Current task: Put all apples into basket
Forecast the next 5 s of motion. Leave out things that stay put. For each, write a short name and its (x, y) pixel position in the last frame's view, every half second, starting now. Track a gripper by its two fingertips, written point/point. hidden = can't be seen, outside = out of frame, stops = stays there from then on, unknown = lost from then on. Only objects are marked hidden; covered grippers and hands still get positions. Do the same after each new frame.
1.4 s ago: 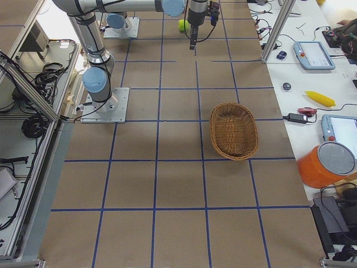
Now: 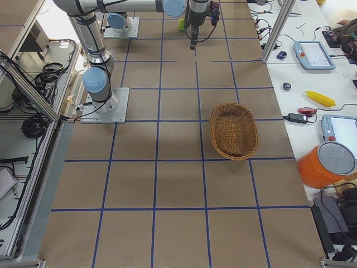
green apple: (184, 25) (186, 25) (189, 26) hidden hidden (200, 54) stops
robot's left gripper: (186, 20)/(186, 28) (183, 21)/(183, 30) (184, 23)/(185, 30) (195, 28)/(198, 35) (198, 47)/(200, 54) (197, 50)/(199, 58) (202, 34)/(204, 41) (197, 7)/(198, 16) outside/(191, 6) outside/(184, 3) (184, 2)/(181, 8)
robot's right gripper: (193, 38)/(192, 49) (193, 39)/(192, 50) (193, 39)/(192, 50) (194, 39)/(193, 50) (196, 39)/(195, 50) (196, 42)/(196, 54) (198, 46)/(197, 57) (204, 46)/(203, 57) (205, 44)/(204, 54) (202, 47)/(202, 57) (201, 51)/(200, 61)

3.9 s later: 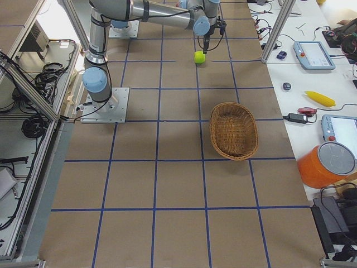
green apple: (200, 57) (200, 57) (200, 57) (200, 57) (200, 56) (206, 62) (210, 78) (217, 110) (223, 128) (229, 145) (229, 146)
red-yellow apple: hidden hidden (180, 8) (181, 7) (181, 7) (192, 3) (197, 9) (198, 29) (197, 42) (196, 55) (196, 56)
robot's left gripper: outside/(192, 8) outside/(186, 3) (184, 1)/(182, 7) (183, 5)/(181, 11) (184, 5)/(182, 10) outside/(192, 5) (199, 12)/(200, 18) (199, 38)/(201, 45) (196, 49)/(198, 57) (195, 50)/(198, 58) (200, 39)/(203, 47)
robot's right gripper: (206, 44)/(205, 54) (203, 46)/(202, 56) (201, 50)/(201, 60) (200, 53)/(200, 62) (201, 54)/(201, 63) (206, 58)/(204, 66) (213, 85)/(211, 95) (221, 119)/(223, 130) (227, 139)/(231, 151) (229, 142)/(233, 154) (229, 139)/(234, 151)

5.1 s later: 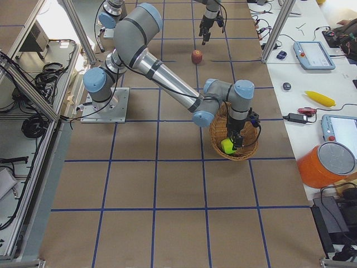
red-yellow apple: (196, 56) (196, 56) (196, 56) (196, 56) (196, 56) (197, 56) (198, 56) (198, 55) (202, 56) (213, 87) (223, 118)
dark red apple: hidden hidden hidden hidden hidden hidden hidden (210, 6) hidden hidden (195, 56)
robot's left gripper: (201, 34)/(204, 42) (207, 12)/(208, 20) (216, 2)/(217, 10) outside/(219, 7) (217, 4)/(215, 11) (214, 5)/(212, 11) (211, 6)/(210, 11) (205, 14)/(206, 19) (201, 28)/(204, 35) (195, 47)/(199, 54) (193, 52)/(198, 59)
robot's right gripper: (229, 137)/(234, 149) (224, 105)/(228, 117) (215, 62)/(216, 73) (209, 45)/(207, 55) (203, 46)/(200, 55) (201, 50)/(198, 58) (198, 53)/(195, 62) (198, 54)/(196, 62) (205, 57)/(204, 65) (215, 92)/(216, 103) (223, 119)/(225, 130)

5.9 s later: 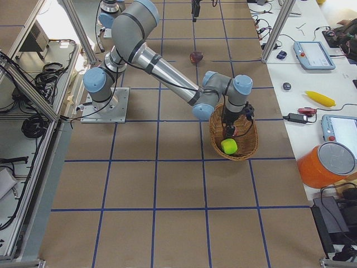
dark red apple: (196, 57) (196, 57) (196, 57) (196, 57) (196, 57) (196, 57) (201, 56) (209, 73) (217, 91) (223, 107) (223, 111)
robot's left gripper: (193, 16)/(195, 23) (193, 1)/(192, 7) outside/(192, 4) stops
robot's right gripper: (224, 124)/(226, 137) (219, 100)/(221, 113) (209, 59)/(212, 71) (203, 47)/(206, 58) (197, 48)/(199, 59) (194, 52)/(196, 62) (202, 52)/(203, 61) (211, 61)/(210, 70) (218, 89)/(218, 99) (223, 104)/(225, 114) (225, 109)/(226, 119)

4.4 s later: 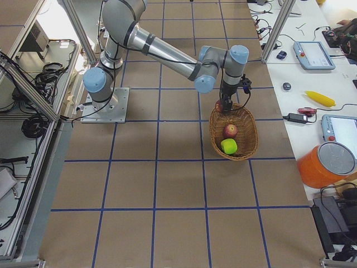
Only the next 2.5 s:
dark red apple: (223, 106) (223, 111) (224, 115) (224, 118) stops
robot's right gripper: (222, 103)/(224, 112) (224, 109)/(226, 119) (223, 100)/(225, 112) (208, 66)/(210, 78) (193, 43)/(194, 54) (190, 40)/(191, 52)

